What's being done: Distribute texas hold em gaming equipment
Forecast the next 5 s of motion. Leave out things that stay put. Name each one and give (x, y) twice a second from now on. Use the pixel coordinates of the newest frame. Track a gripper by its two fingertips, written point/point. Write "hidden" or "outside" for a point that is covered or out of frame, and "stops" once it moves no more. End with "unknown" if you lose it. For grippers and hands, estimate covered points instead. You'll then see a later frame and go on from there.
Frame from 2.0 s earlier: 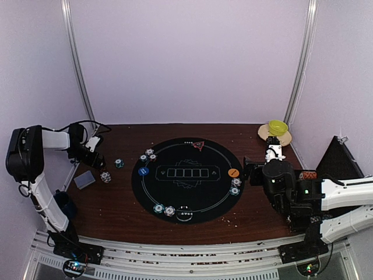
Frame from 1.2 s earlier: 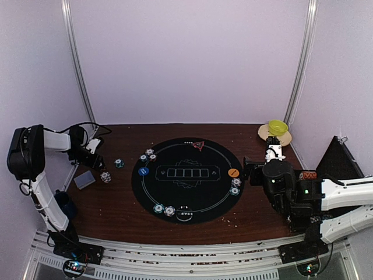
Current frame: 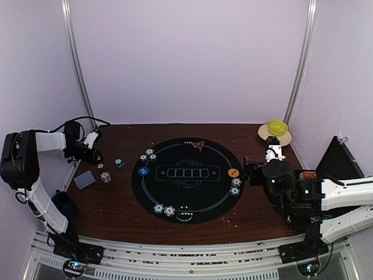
black and red poker chip: (98, 158) (126, 159) (157, 179) (167, 194) (168, 196) (167, 197) stops
left gripper: (96, 162)/(103, 157) (124, 163)/(130, 157) (154, 183)/(161, 178) (163, 197)/(171, 192) (164, 199)/(171, 193) (163, 200)/(170, 194) (162, 202)/(170, 196) (160, 197)/(170, 191) (142, 178)/(153, 173) (113, 168)/(121, 163) (101, 167)/(109, 162)

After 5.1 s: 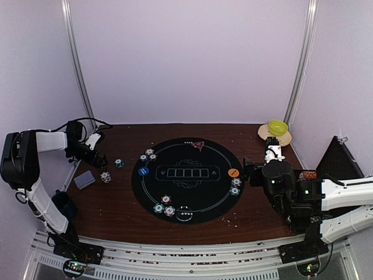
black and red poker chip: (101, 167) (101, 167) (101, 167) (101, 167) (101, 167) (101, 166) (134, 163) (169, 159) (200, 164) (218, 173) (225, 179)
left gripper: (100, 167)/(107, 162) (99, 170)/(107, 165) (99, 171)/(106, 166) (100, 171)/(105, 167) (100, 171)/(104, 166) (99, 170)/(104, 165) (132, 166)/(137, 161) (166, 162)/(172, 157) (197, 167)/(204, 161) (214, 176)/(222, 171) (220, 182)/(228, 177)
right gripper: (244, 180)/(244, 159) (244, 180)/(244, 159) (244, 180)/(244, 159) (244, 180)/(244, 159) (244, 180)/(244, 159) (244, 180)/(244, 159) (247, 178)/(248, 156) (249, 176)/(252, 154) (254, 173)/(258, 151) (256, 171)/(261, 149) (256, 171)/(261, 149)

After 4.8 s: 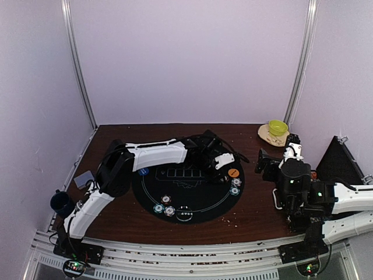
left gripper: (220, 181)/(227, 176) (222, 184)/(229, 178) (223, 186)/(230, 180) (223, 186)/(230, 180) (222, 186)/(230, 180) (222, 186)/(230, 180) (221, 187)/(231, 180) (218, 184)/(228, 177) (197, 168)/(206, 161) (175, 152)/(185, 145) (128, 153)/(139, 144)
right gripper: (256, 171)/(261, 149) (256, 171)/(261, 149) (256, 171)/(261, 149) (256, 171)/(261, 149) (256, 172)/(260, 150) (255, 173)/(259, 150) (255, 173)/(258, 151) (254, 174)/(257, 151) (249, 175)/(251, 154) (243, 177)/(245, 156) (228, 177)/(229, 157)

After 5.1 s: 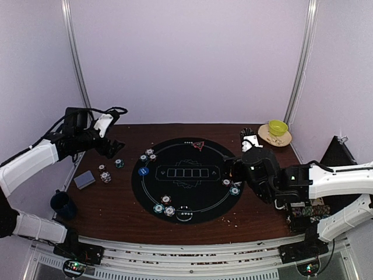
left gripper: (113, 155)/(124, 145) (100, 161)/(109, 150) (87, 164)/(95, 155) (78, 164)/(88, 154) (73, 169)/(85, 160) (72, 175)/(85, 170) (72, 180)/(85, 178) (74, 183)/(84, 180) (80, 188)/(83, 177) stops
right gripper: (223, 177)/(224, 157) (211, 191)/(206, 175) (213, 194)/(209, 177) (216, 195)/(212, 177) (220, 196)/(215, 178) stops

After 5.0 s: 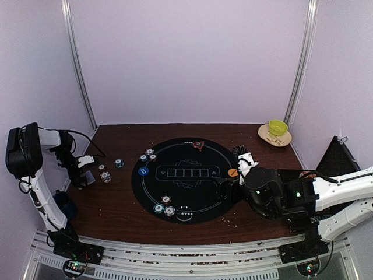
deck of blue-backed cards: (85, 180) (85, 180) (85, 180) (85, 180) (85, 179) (85, 178) (86, 175) (94, 172) (106, 177) (113, 183) (116, 187)
left gripper: (82, 188)/(85, 177) (82, 187)/(86, 177) (83, 187)/(85, 177) (83, 187)/(85, 177) (83, 186)/(85, 176) (83, 183)/(85, 174) (84, 180)/(86, 172) (91, 178)/(93, 169) (102, 183)/(104, 174) (109, 189)/(111, 179) (112, 192)/(114, 183)
right gripper: (219, 197)/(214, 178) (220, 197)/(215, 178) (220, 197)/(215, 178) (218, 197)/(212, 177) (198, 196)/(191, 179) (166, 186)/(162, 173) (134, 175)/(132, 166) (121, 172)/(118, 166) (117, 176)/(115, 171) (116, 178)/(115, 174) (118, 181)/(117, 178)

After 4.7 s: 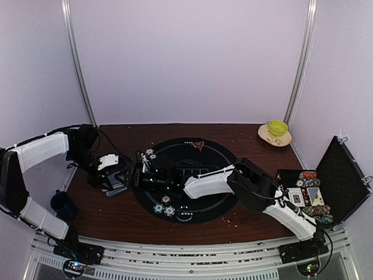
deck of blue-backed cards: (115, 184) (116, 188) (117, 189) (121, 193) (121, 188) (122, 184) (123, 183) (125, 183) (126, 183) stops
left gripper: (111, 190)/(113, 180) (112, 194)/(115, 184) (113, 196)/(115, 186) (116, 198)/(117, 188) (119, 198)/(121, 188) (123, 198)/(123, 188) (125, 196)/(124, 187) (126, 196)/(126, 186) (128, 195)/(127, 185) stops
right gripper: (116, 179)/(115, 175) (118, 182)/(118, 179) (119, 183)/(119, 181) (124, 188)/(124, 185) (123, 183)/(123, 180) (123, 179)/(123, 176) (125, 178)/(125, 175) (127, 177)/(126, 175) (129, 177)/(128, 174) stops

